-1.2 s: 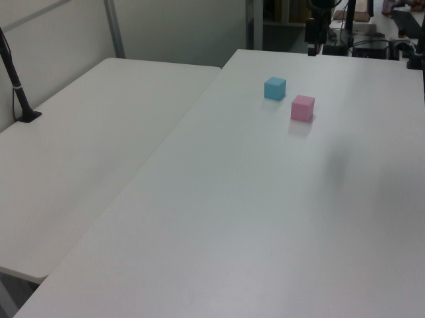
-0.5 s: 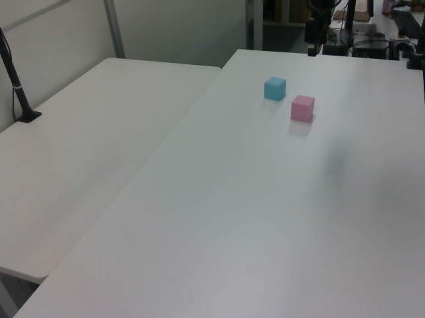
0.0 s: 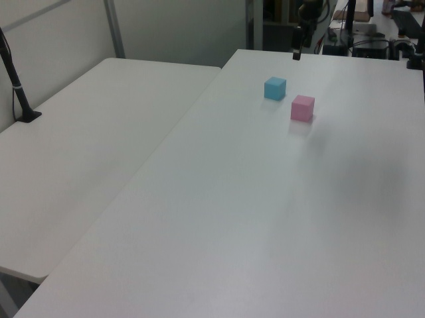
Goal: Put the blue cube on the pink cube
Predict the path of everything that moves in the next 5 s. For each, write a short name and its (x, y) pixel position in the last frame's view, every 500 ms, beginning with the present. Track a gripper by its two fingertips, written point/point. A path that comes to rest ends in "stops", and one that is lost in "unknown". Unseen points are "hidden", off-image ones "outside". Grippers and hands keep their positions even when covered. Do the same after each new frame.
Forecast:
blue cube: (275, 89) (275, 89) (275, 89) (275, 89) (275, 89) (273, 76) (280, 72) (293, 77) (300, 90) (302, 92) (303, 93)
gripper: (307, 46)/(298, 58) (299, 54)/(287, 65) (290, 67)/(277, 77) (284, 78)/(271, 88) (283, 80)/(270, 91) (279, 79)/(270, 86) (281, 56)/(273, 62) (296, 72)/(290, 79) (302, 85)/(296, 93) (304, 87)/(299, 95) (310, 81)/(301, 93)

